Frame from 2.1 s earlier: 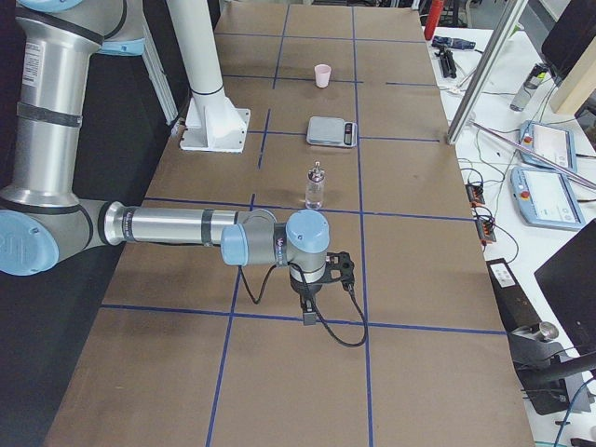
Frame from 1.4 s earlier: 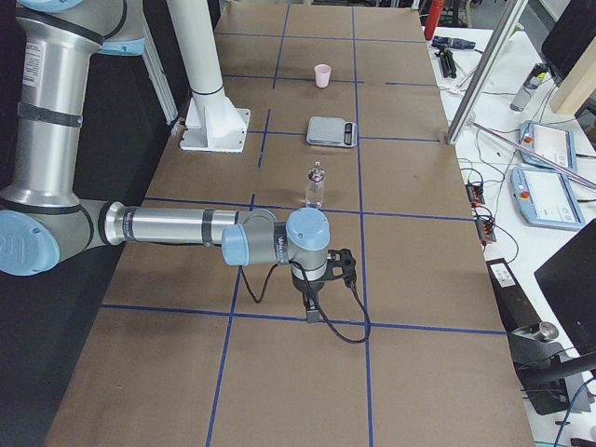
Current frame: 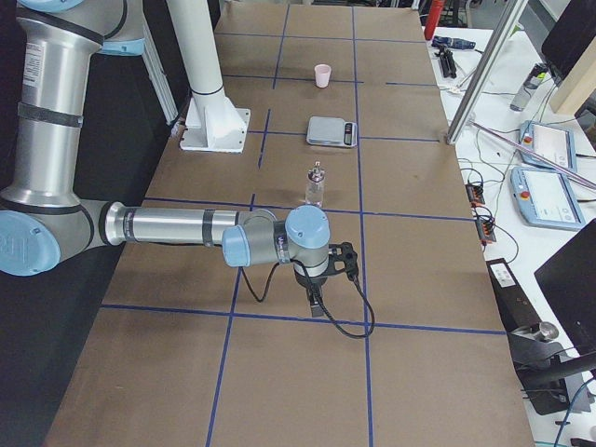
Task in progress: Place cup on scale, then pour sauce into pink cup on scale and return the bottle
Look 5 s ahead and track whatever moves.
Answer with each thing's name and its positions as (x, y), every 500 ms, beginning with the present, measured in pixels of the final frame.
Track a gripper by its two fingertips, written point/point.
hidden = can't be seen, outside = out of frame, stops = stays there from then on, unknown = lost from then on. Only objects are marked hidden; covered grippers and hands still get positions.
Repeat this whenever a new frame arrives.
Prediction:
robot's left gripper: outside/(333, 3) outside/(336, 2) outside outside outside outside/(362, 3) (363, 5)/(360, 12) (349, 32)/(347, 38) (330, 56)/(330, 60) (323, 64)/(324, 68) (321, 69)/(321, 73)
robot's right gripper: (311, 279)/(317, 310) (322, 266)/(330, 296) (346, 243)/(352, 273) (357, 230)/(366, 259) (360, 228)/(368, 257) (358, 230)/(366, 260) stops

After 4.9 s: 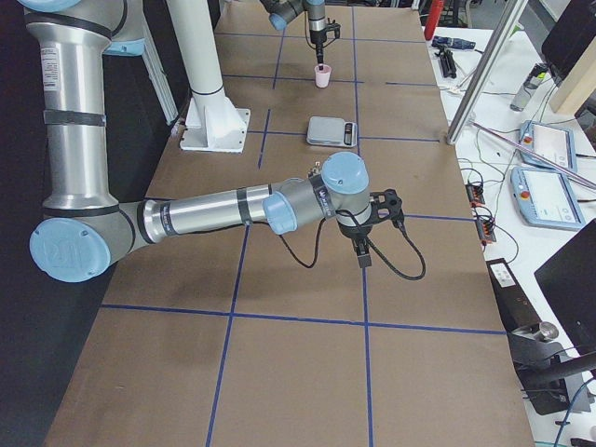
pink cup: (322, 75) (327, 79) (332, 83) (334, 89) (331, 102) (329, 112) (328, 114) (328, 117) (328, 118) hidden hidden
robot's left gripper: (321, 69)/(321, 73) (321, 71)/(321, 71) (327, 72)/(327, 72) (338, 85)/(338, 85) (331, 103)/(331, 104) (327, 108)/(327, 108) (329, 110)/(329, 111) (330, 105)/(329, 113) (349, 64)/(345, 74) (377, 1)/(368, 14) outside
robot's right gripper: (357, 232)/(365, 262) (357, 232)/(365, 262) (357, 232)/(365, 262) (357, 231)/(365, 261) (357, 230)/(365, 260) (357, 230)/(365, 260) (357, 230)/(365, 260) (357, 229)/(365, 259) (356, 208)/(363, 238) (341, 146)/(343, 173) (310, 116)/(309, 142)

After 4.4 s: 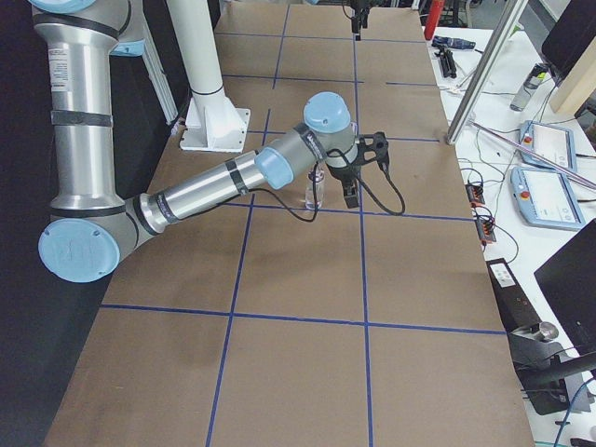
robot's left gripper: (372, 15)/(364, 27) outside outside stops
robot's right gripper: (346, 158)/(349, 186) (316, 118)/(315, 144) (302, 121)/(300, 145) (299, 139)/(297, 159) (301, 169)/(300, 189) (302, 178)/(301, 197) (303, 183)/(303, 202) (309, 182)/(308, 201) (314, 181)/(313, 200) (318, 178)/(317, 197) (320, 182)/(320, 198)

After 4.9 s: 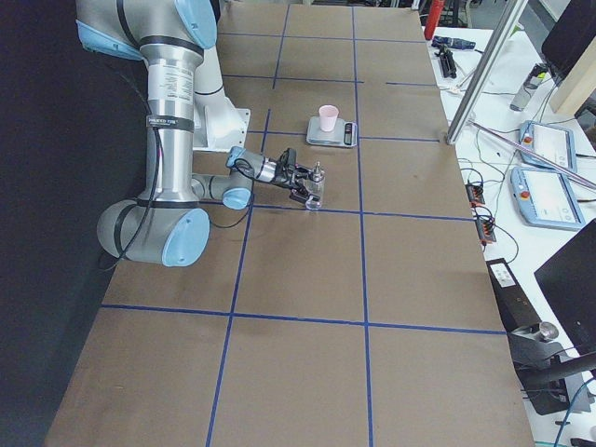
clear glass sauce bottle: (315, 188) (317, 179) (320, 169) (322, 159) (326, 147) (329, 135) (332, 128) (336, 125) (339, 124) (342, 123) (344, 121)
robot's right gripper: (319, 182)/(319, 199) (323, 181)/(322, 194) (327, 168)/(326, 181) (328, 156)/(329, 166) (331, 139)/(334, 144) (335, 133)/(337, 131) (336, 130)/(340, 122) (342, 132)/(346, 123) (347, 128)/(350, 118) (348, 127)/(350, 115) (349, 124)/(350, 111)

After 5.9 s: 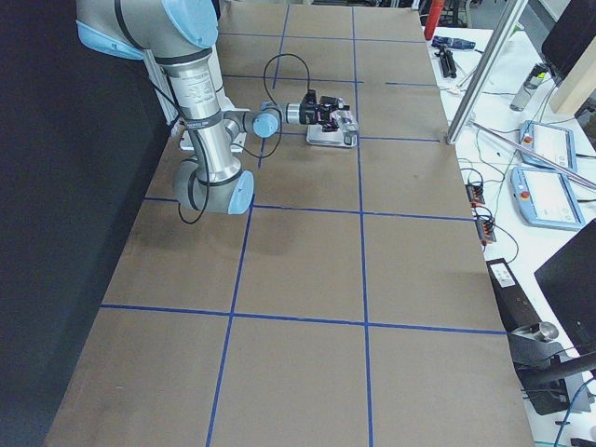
clear glass sauce bottle: (345, 118) (345, 118) (344, 119) (342, 119) (340, 120) (334, 117) (329, 121) (325, 131) (324, 152) (323, 168) (322, 182)
robot's right gripper: (350, 123)/(350, 110) (350, 123)/(350, 110) (351, 123)/(350, 110) (350, 125)/(350, 112) (346, 125)/(347, 116) (340, 121)/(343, 118) (333, 119)/(337, 124) (330, 128)/(332, 138) (330, 152)/(331, 165) (328, 170)/(329, 183) (327, 180)/(328, 193)

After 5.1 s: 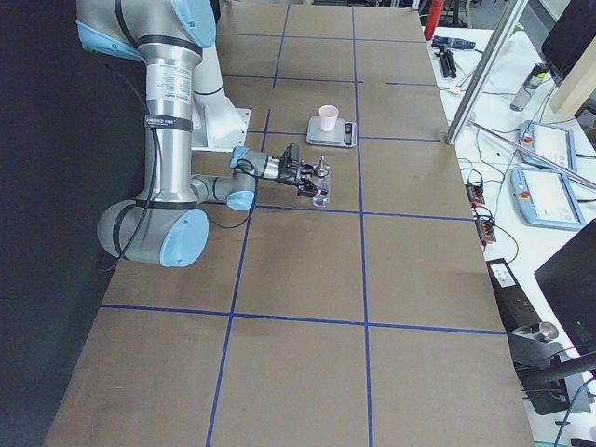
robot's right gripper: (327, 180)/(328, 193) (325, 182)/(326, 195) (325, 182)/(325, 195) (325, 183)/(325, 196) (324, 185)/(325, 198) (322, 186)/(323, 203) (322, 184)/(323, 202) (322, 181)/(322, 199) (315, 175)/(316, 193) (309, 175)/(310, 192) (308, 175)/(309, 192)

